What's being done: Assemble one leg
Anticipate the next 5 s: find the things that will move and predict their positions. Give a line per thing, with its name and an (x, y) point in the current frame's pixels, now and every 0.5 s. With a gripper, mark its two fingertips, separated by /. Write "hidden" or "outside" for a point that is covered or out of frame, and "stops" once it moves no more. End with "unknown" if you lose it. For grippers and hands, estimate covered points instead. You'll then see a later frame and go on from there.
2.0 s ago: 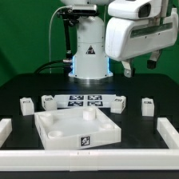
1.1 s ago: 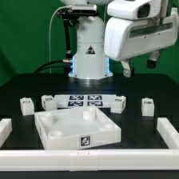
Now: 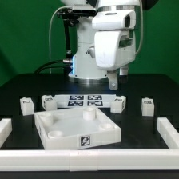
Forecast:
white square tabletop: (77, 128) (77, 128) (77, 128) (77, 128) (77, 128) (78, 131) (79, 131) (85, 130) (96, 128) (107, 126) (123, 130)
gripper: (115, 89)/(121, 84) (110, 95)/(104, 91) (105, 97)/(97, 92) (81, 111)/(73, 104) (77, 121)/(70, 112) (75, 118)/(72, 114) (74, 116)/(73, 116) (79, 115)/(78, 115) (92, 116)/(92, 115) (110, 116)/(110, 115) (126, 119)/(125, 118)

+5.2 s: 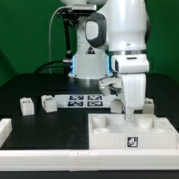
white square tabletop: (129, 132) (130, 134) (131, 136) stops
gripper: (129, 121)/(129, 120) (130, 123)/(128, 119) (132, 125)/(127, 118) (132, 122)/(128, 115) (136, 99)/(133, 96) (135, 100)/(133, 96) (132, 100)/(145, 96) (139, 99)/(161, 96) (136, 98)/(161, 97) (134, 99)/(158, 98) (132, 98)/(157, 98)

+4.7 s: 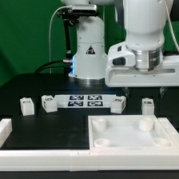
white table leg: (148, 106) (148, 106) (148, 106) (148, 106) (147, 106) (147, 106) (146, 89) (147, 86) (149, 88) (153, 90) (158, 92)
gripper: (133, 98)/(158, 97) (132, 95)/(157, 95) (136, 99)/(160, 99) (135, 106)/(159, 106) (140, 106)/(154, 106) (142, 106)/(152, 106) (140, 92)/(151, 92) (144, 84)/(156, 84) (143, 88)/(155, 87) (153, 82)/(166, 80) (157, 88)/(170, 86)

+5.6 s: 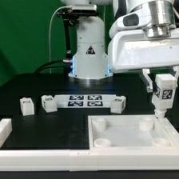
white square tabletop: (131, 136) (131, 136) (131, 136) (127, 135) (126, 135) (126, 135) (126, 135) (126, 135) (127, 135) (128, 135) (129, 135)
white table leg: (164, 95) (165, 109) (163, 118) (160, 124) (158, 125) (157, 125) (157, 125) (157, 125) (157, 125) (158, 124) (161, 125)
gripper: (156, 91)/(169, 90) (156, 105)/(170, 103) (154, 113)/(168, 112) (150, 119)/(165, 118) (149, 121)/(164, 120) (141, 122)/(172, 119) (141, 122)/(172, 119) (142, 117)/(174, 114) (142, 117)/(173, 111) (149, 117)/(168, 114) (151, 117)/(165, 115)

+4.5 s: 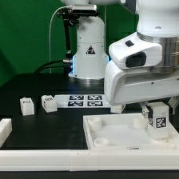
white square tabletop: (128, 135) (129, 135) (131, 134) (130, 135) (130, 135) (130, 135) (130, 135) (130, 135) (131, 136) stops
white table leg: (158, 124) (161, 125) (163, 125) (162, 126) (161, 126) (161, 126) (161, 126) (161, 127) (163, 128) stops
gripper: (149, 117)/(168, 114) (151, 117)/(165, 115) (157, 115)/(172, 119) (160, 114)/(174, 122) (151, 115)/outside (149, 120)/outside (149, 122)/(173, 117) (154, 121)/(169, 119) (155, 120)/(172, 122) (156, 118)/(168, 125) (153, 116)/(177, 128)

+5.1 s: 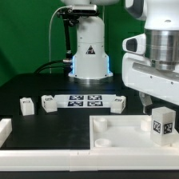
gripper: (152, 115)/outside (147, 121)/outside (151, 123)/outside (158, 122)/(171, 120) (157, 121)/(173, 123) (159, 120)/(172, 125) (161, 120)/(170, 125) (151, 119)/outside (148, 123)/outside (150, 122)/outside (158, 122)/(173, 121)

